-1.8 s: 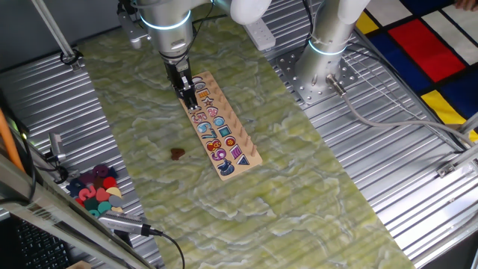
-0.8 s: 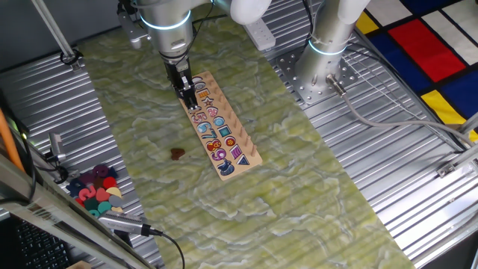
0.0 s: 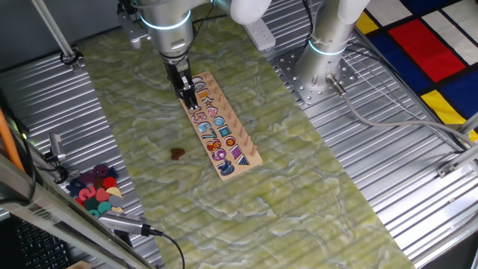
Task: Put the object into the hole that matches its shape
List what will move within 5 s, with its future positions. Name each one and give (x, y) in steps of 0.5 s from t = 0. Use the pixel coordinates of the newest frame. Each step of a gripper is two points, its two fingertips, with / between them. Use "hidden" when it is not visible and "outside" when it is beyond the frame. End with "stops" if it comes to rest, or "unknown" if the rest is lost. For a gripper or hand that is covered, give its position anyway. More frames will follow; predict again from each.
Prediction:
gripper: (192, 109)/(178, 84) (191, 106)/(179, 90) (187, 102)/(183, 97) (185, 102)/(185, 102) (182, 115)/(182, 115) (172, 133)/(172, 133) (176, 140)/(176, 140) (178, 142)/(178, 142) stops

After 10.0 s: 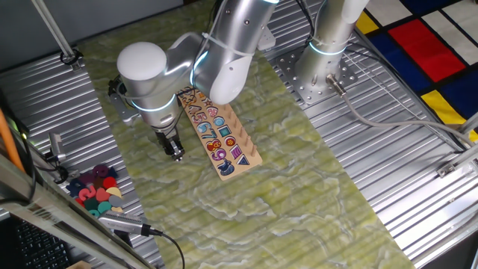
brown number 4 piece: (177, 154) (176, 144) (174, 134) (173, 123) (178, 113) (184, 108) (189, 105) (191, 106) stops
orange bucket with grey rim: hidden hidden hidden hidden (471, 79) (452, 71) (430, 60) (422, 55) (426, 59) hidden hidden
gripper: (177, 158)/(172, 151) (174, 146)/(169, 139) (172, 139)/(167, 131) (173, 128)/(168, 121) (178, 117)/(173, 110) (185, 112)/(180, 105) (187, 110)/(183, 104) (189, 111)/(185, 105) stops

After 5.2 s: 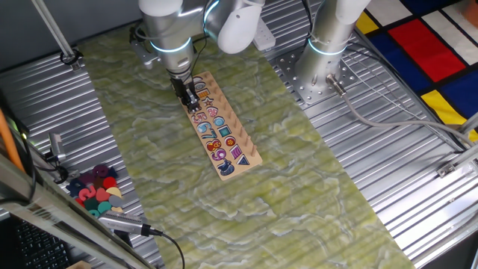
crumpled white paper: hidden hidden hidden hidden hidden hidden (456, 58) (440, 67) stops

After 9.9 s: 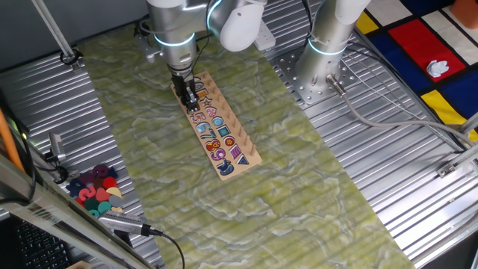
gripper: (191, 112)/(187, 106) (191, 112)/(187, 105) (191, 112)/(187, 105) (191, 112)/(187, 106) (192, 113)/(188, 106) (192, 113)/(187, 107) (192, 114)/(187, 106) (193, 113)/(185, 101) (191, 116)/(187, 109) (190, 122)/(190, 122) (198, 128)/(198, 128)

